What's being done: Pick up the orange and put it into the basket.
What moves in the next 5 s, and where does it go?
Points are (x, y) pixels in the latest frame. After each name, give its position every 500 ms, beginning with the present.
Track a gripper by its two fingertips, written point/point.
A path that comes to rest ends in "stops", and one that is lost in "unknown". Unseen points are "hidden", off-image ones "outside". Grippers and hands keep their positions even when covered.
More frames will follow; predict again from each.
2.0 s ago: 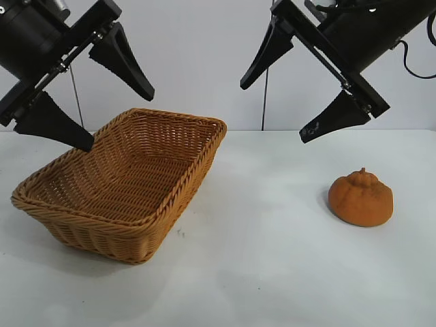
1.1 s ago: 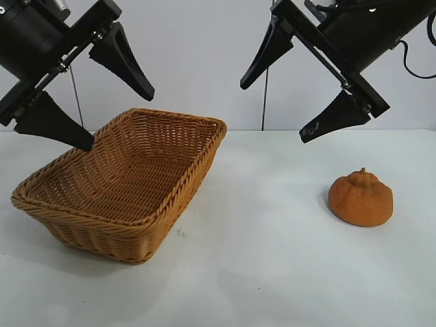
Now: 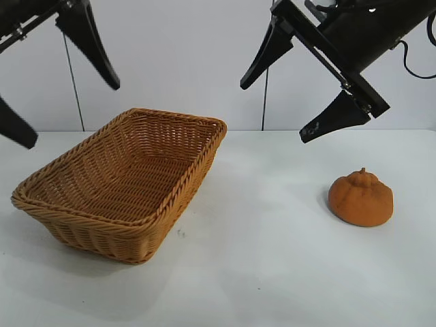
woven wicker basket: (121, 185) (121, 185) (121, 185) (122, 184) (126, 183) (136, 182) (147, 172) (147, 161) (147, 164) (149, 156) (160, 184)
robot's left gripper: (49, 140)/(103, 106) (13, 179)/(75, 150) (57, 222)/(106, 188) (71, 261)/(114, 227) (60, 269)/(94, 240) (83, 247)/(88, 242) (97, 202)/(102, 198) (52, 185)/(58, 181) (47, 172)/(53, 170) (61, 161)/(66, 159) (79, 197)/(84, 195)

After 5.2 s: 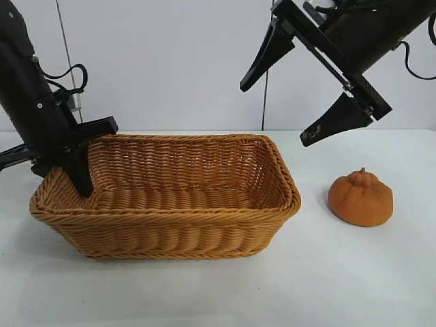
robot's left gripper: (85, 202)/(90, 201) (71, 205)/(107, 194) (43, 129)/(82, 123) outside/(4, 120) outside outside stops
robot's right gripper: (253, 107)/(291, 139) (253, 106)/(291, 139) (253, 106)/(291, 139) (253, 106)/(291, 138) (253, 106)/(291, 138) (253, 106)/(291, 138) (253, 106)/(291, 138) (253, 106)/(291, 138) (282, 101)/(325, 123) (357, 101)/(405, 114) (364, 127)/(410, 138)

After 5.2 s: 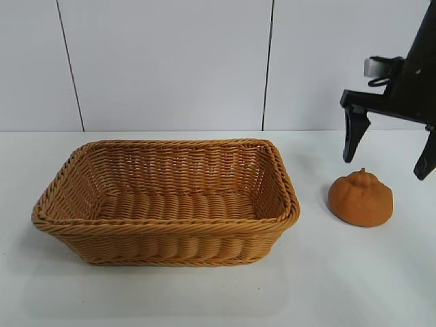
orange with knobby top: (360, 198) (362, 200) (378, 165) (352, 110) (230, 115) (200, 177) (211, 205) (218, 202) stops
robot's right gripper: (360, 169)/(405, 179) (359, 204)/(390, 211) (379, 170)/(382, 171) (353, 110)/(356, 110) (233, 119)/(236, 119) (202, 180)/(205, 180) (188, 184)/(219, 190) (181, 112)/(225, 118) (274, 82)/(314, 80) (400, 76)/outside outside

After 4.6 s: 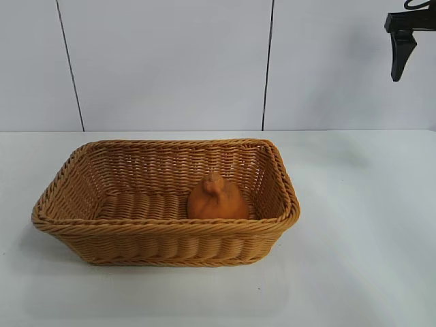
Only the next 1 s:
robot's right gripper: (407, 82)/outside outside outside

